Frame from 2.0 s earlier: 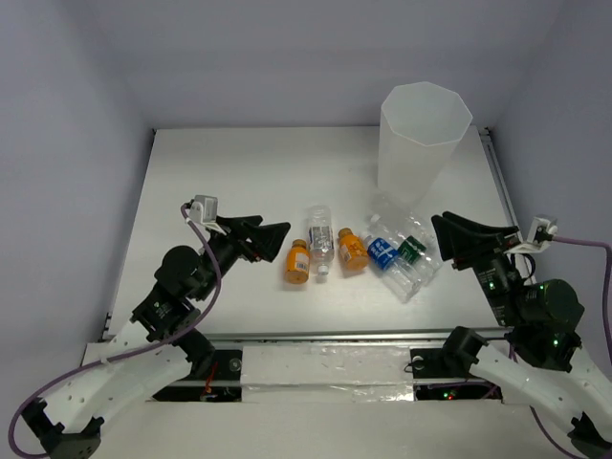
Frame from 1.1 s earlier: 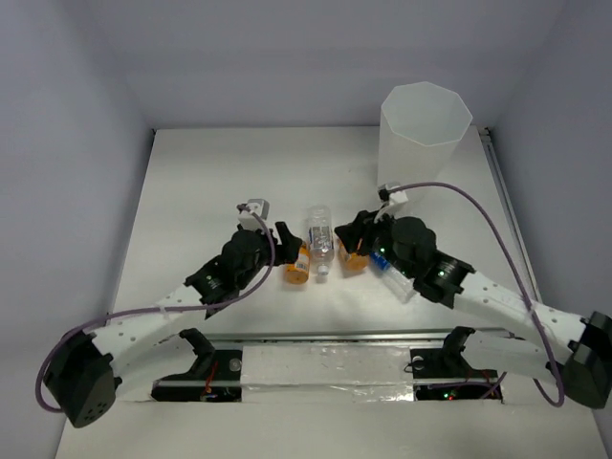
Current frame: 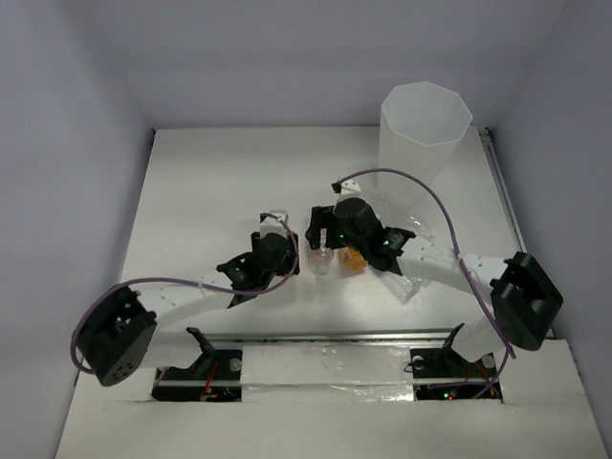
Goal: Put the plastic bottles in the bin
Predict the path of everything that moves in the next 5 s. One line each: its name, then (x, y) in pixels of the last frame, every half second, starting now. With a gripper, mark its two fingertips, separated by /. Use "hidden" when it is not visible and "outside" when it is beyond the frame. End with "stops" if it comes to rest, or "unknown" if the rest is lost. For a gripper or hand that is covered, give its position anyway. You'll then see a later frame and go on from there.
orange juice bottle: (290, 257) (270, 242) (268, 244) (273, 244) (281, 245) (293, 236) (331, 184) (393, 103) (430, 100) (431, 146) (431, 146)
clear bottle with dark and white label: (320, 239) (320, 238) (317, 236) (366, 164) (450, 80) (435, 107) hidden hidden hidden hidden hidden
left gripper: (277, 235)/(297, 236) (256, 236)/(281, 245) (251, 240)/(279, 248) (255, 240)/(285, 249) (262, 241)/(293, 251) (271, 232)/(304, 242) (308, 184)/(343, 192) (373, 108)/(407, 113) (411, 97)/(438, 101) (376, 129)/(404, 140) (334, 205)/(352, 226)
right gripper: (309, 243)/(332, 243) (309, 227)/(329, 227) (305, 227)/(326, 225) (357, 152)/(377, 159) (443, 66)/(465, 84) (434, 98)/(466, 99) (454, 150)/(466, 127) (430, 211)/(436, 216) (425, 225)/(431, 229) (416, 228)/(423, 234) (403, 235)/(414, 247)

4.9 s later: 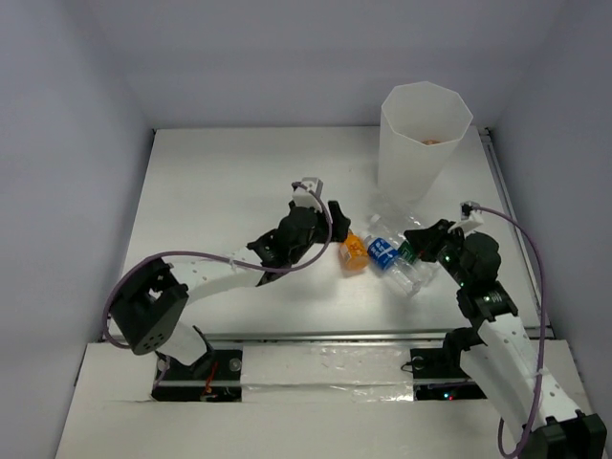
orange juice bottle: (352, 250) (353, 250) (342, 248) (325, 244) (308, 227) (304, 220) (335, 167) (408, 99) (435, 94) hidden hidden
clear bottle with blue label: (392, 266) (392, 266) (391, 266) (388, 267) (385, 268) (372, 260) (385, 232) (415, 235) (431, 222) (448, 164) (477, 87)
left gripper: (332, 202)/(350, 222) (343, 218)/(359, 241) (334, 228)/(350, 251) (313, 231)/(332, 252) (288, 225)/(316, 240) (281, 221)/(312, 233) (306, 176)/(342, 185) (384, 110)/(415, 118) (402, 108)/(434, 117) (347, 160)/(378, 169) (321, 216)/(348, 231)
right gripper: (404, 233)/(415, 246) (395, 240)/(409, 254) (384, 249)/(403, 259) (366, 254)/(388, 259) (370, 256)/(390, 258) (362, 260)/(383, 260) (372, 228)/(397, 242) (403, 227)/(428, 256) (417, 216)/(442, 249) (426, 172)/(450, 190) (443, 101)/(469, 109)

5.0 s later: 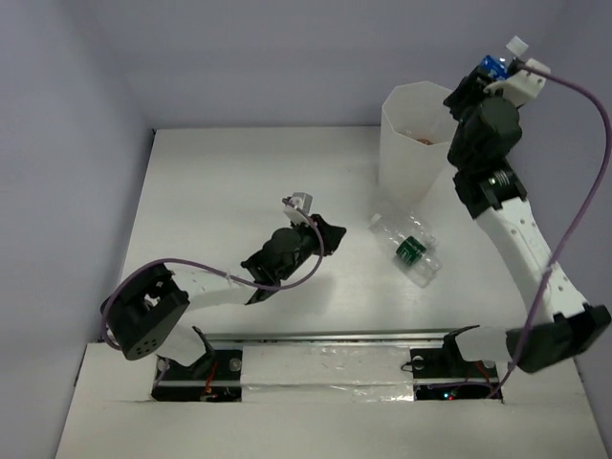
clear bottle with blue label: (479, 85) (438, 114) (423, 135) stops
clear bottle with green label: (408, 250) (408, 250) (408, 250) (408, 250) (408, 249) (382, 249) (356, 256) (341, 262) stops
clear unlabelled bottle: (404, 219) (404, 219) (404, 219) (404, 219) (407, 219) (406, 220) (406, 221) (405, 220) (399, 218) (393, 217) (386, 215)
left gripper: (318, 215)/(346, 229) (354, 232)/(382, 254) (381, 230)/(405, 254) (392, 224)/(412, 249) (395, 218)/(414, 244) (369, 222)/(387, 246) (338, 231)/(360, 251) (316, 238)/(344, 254) (310, 240)/(343, 255) stops
right gripper: (445, 102)/(470, 110) (414, 89)/(459, 99) (432, 106)/(456, 120) (426, 155)/(444, 168) (411, 173)/(432, 199) (401, 206)/(419, 227) (396, 221)/(414, 231) (394, 224)/(414, 227) (389, 227)/(410, 227) (381, 231)/(403, 231) (372, 234)/(396, 234)

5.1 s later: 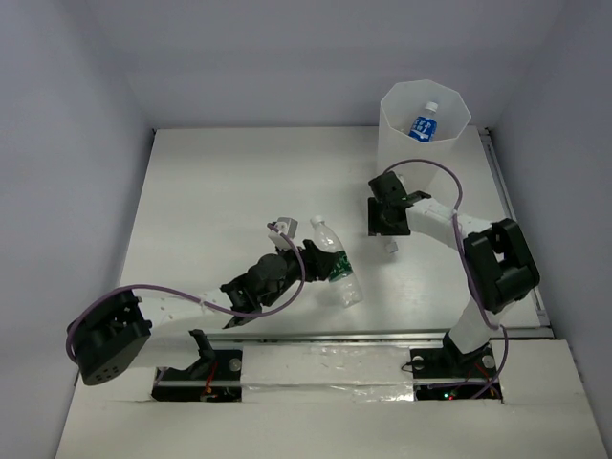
clear bottle with green label: (337, 263) (330, 246) (336, 194) (380, 112) (411, 105) (417, 117) (416, 117) (415, 118) (409, 120) stops
clear unlabelled bottle: (385, 214) (384, 187) (426, 159) (437, 175) (443, 176) (453, 134) (457, 70) (439, 78) (428, 105) (442, 124) (442, 124)
left gripper: (310, 240)/(339, 255) (298, 230)/(331, 240) (307, 189)/(336, 191) (364, 109)/(386, 120) (383, 86)/(412, 96) (349, 133)/(379, 139) (298, 214)/(325, 220) (273, 241)/(302, 246) (266, 246)/(295, 250) (265, 244)/(295, 247) (270, 234)/(300, 236)
right gripper: (372, 234)/(392, 234) (377, 221)/(396, 225) (410, 192)/(429, 217) (417, 208)/(437, 234) (420, 208)/(441, 238) (427, 170)/(445, 192) (430, 117)/(451, 117) (421, 114)/(445, 117) (415, 120)/(444, 126) (462, 151)/(469, 116) (442, 208)/(463, 204)

